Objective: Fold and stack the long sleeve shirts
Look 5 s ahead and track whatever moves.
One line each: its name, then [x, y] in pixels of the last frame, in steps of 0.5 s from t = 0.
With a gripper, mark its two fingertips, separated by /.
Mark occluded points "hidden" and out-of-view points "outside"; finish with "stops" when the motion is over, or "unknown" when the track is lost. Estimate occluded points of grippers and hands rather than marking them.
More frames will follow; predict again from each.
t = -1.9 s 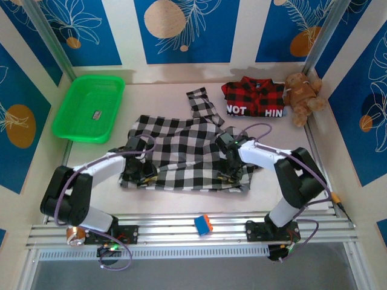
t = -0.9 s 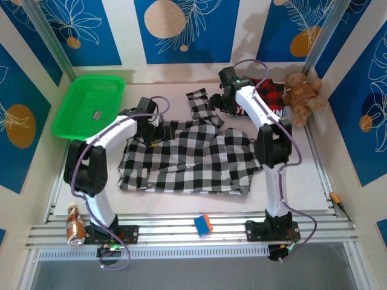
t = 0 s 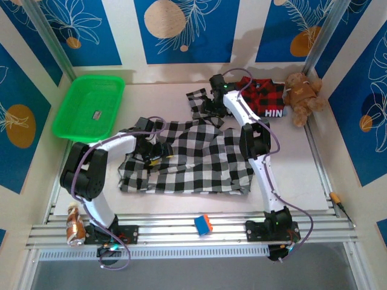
robot's left gripper: [159, 162]/[171, 156] [158, 164]/[171, 158] [157, 166]/[169, 161] [157, 166]/[169, 161] [157, 166]/[169, 161] [155, 168]/[168, 163] [153, 172]/[166, 168] [149, 148]/[164, 142] [135, 162]/[150, 157] [134, 153]/[151, 148] [181, 112]/[196, 109]
robot's right gripper: [205, 113]/[215, 115] [210, 114]/[214, 115] [211, 97]/[211, 97] [205, 100]/[206, 100] [201, 119]/[201, 119] [204, 103]/[204, 103] [199, 86]/[201, 91] [204, 90]/[212, 96] [218, 148]/[227, 151] [221, 163]/[230, 166] [222, 140]/[235, 144]

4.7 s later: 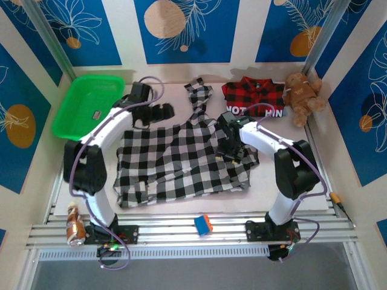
black and white checkered shirt: [187, 156] [187, 156] [187, 156] [186, 157] [185, 158] [184, 160] [184, 160] [184, 159] [183, 158] [180, 159] [178, 159]
robot's left gripper: [156, 120]/[172, 115] [189, 113]/[203, 112] [192, 116]/[205, 115] [196, 115]/[197, 115] [189, 122]/[190, 122] [186, 134]/[187, 134] [186, 136]/[187, 136] [192, 122]/[193, 122] [171, 119]/[172, 118] [158, 128]/[168, 122] [134, 158]/[147, 149]
robot's right gripper: [221, 158]/[232, 161] [224, 133]/[236, 138] [224, 130]/[235, 136] [220, 129]/[230, 134] [210, 110]/[219, 116] [192, 109]/[201, 115] [197, 107]/[197, 107] [209, 87]/[209, 87] [196, 88]/[196, 88] [188, 86]/[188, 86] [170, 90]/[173, 92]

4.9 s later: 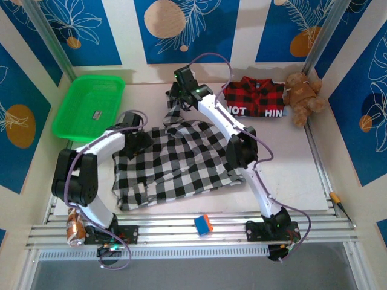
black and white checkered shirt: [178, 159] [178, 160] [178, 160] [178, 161] [183, 162] [186, 162] stops
robot's left gripper: [136, 154]/[149, 144] [131, 158]/[146, 149] [147, 127]/[158, 119] [164, 112]/[173, 108] [174, 108]/[182, 103] [198, 97]/[206, 90] [173, 77]/[183, 68] [145, 133]/[159, 123] [126, 134]/[141, 125] [121, 133]/[137, 126] [119, 133]/[134, 128]
robot's right gripper: [176, 90]/[177, 91] [153, 91]/[166, 97] [195, 113]/[202, 114] [210, 156]/[215, 157] [218, 172]/[223, 172] [221, 173]/[232, 174] [212, 106]/[224, 110] [202, 110]/[210, 112] [202, 114]/[210, 115] [202, 112]/[208, 112] [207, 109]/[207, 109]

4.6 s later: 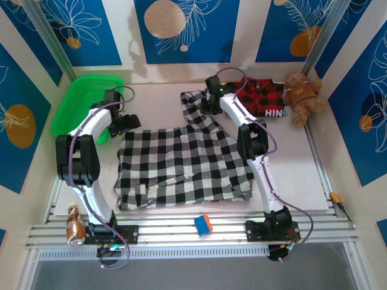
black and white checkered shirt: [186, 162] [187, 161] [187, 159] [187, 159] [188, 159] [188, 160] [189, 163] [189, 167] [190, 171] stops
robot's left gripper: [121, 133]/[136, 127] [120, 132]/[134, 128] [122, 132]/[134, 129] [127, 131]/[134, 130] [130, 130]/[131, 130] [127, 131]/[128, 131] [126, 145]/[127, 145] [128, 164]/[129, 164] [128, 167]/[128, 167] [117, 160]/[133, 154] [157, 144]/[171, 140]
robot's right gripper: [203, 112]/[207, 112] [208, 108]/[208, 108] [211, 103]/[211, 103] [211, 104]/[211, 104] [212, 104]/[212, 104] [216, 102]/[217, 102] [223, 120]/[223, 120] [228, 144]/[228, 144] [229, 151]/[229, 151] [226, 150]/[238, 153] [216, 110]/[228, 112]

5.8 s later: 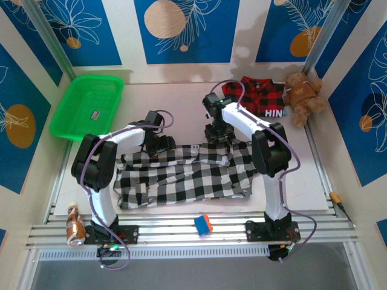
robot's left gripper: [160, 153]/[173, 149] [160, 154]/[173, 149] [160, 153]/[173, 149] [161, 151]/[173, 146] [164, 147]/[176, 142] [166, 145]/[179, 139] [158, 145]/[171, 134] [141, 137]/[154, 124] [131, 139]/[146, 126] [129, 143]/[146, 133] [166, 140]/[181, 142]
robot's right gripper: [213, 140]/[224, 136] [215, 142]/[223, 137] [219, 133]/[219, 133] [220, 128]/[220, 128] [220, 144]/[220, 144] [219, 146]/[219, 146] [194, 133]/[194, 133] [174, 133]/[174, 133] [164, 142]/[165, 141] [160, 135]/[170, 130] [203, 134]/[218, 137]

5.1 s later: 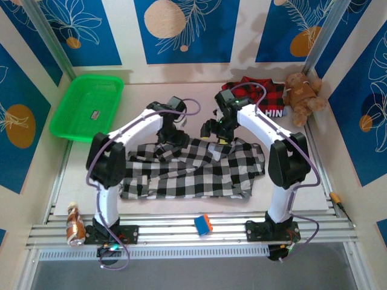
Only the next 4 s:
black and white checkered shirt: [189, 169] [187, 167] [185, 165] [184, 164] stops
robot's left gripper: [169, 143]/[183, 147] [167, 147]/[178, 154] [133, 129]/[146, 134] [131, 125]/[147, 128] [133, 131]/[146, 133] [141, 131]/[147, 132] [145, 134]/[145, 134] [145, 126]/[146, 126] [142, 130]/[142, 130]
robot's right gripper: [204, 138]/[218, 141] [197, 146]/[207, 150] [202, 151]/[211, 153] [202, 151]/[211, 153] [203, 150]/[214, 152] [200, 146]/[211, 148] [199, 144]/[211, 146] [199, 144]/[211, 146] [200, 141]/[214, 143]

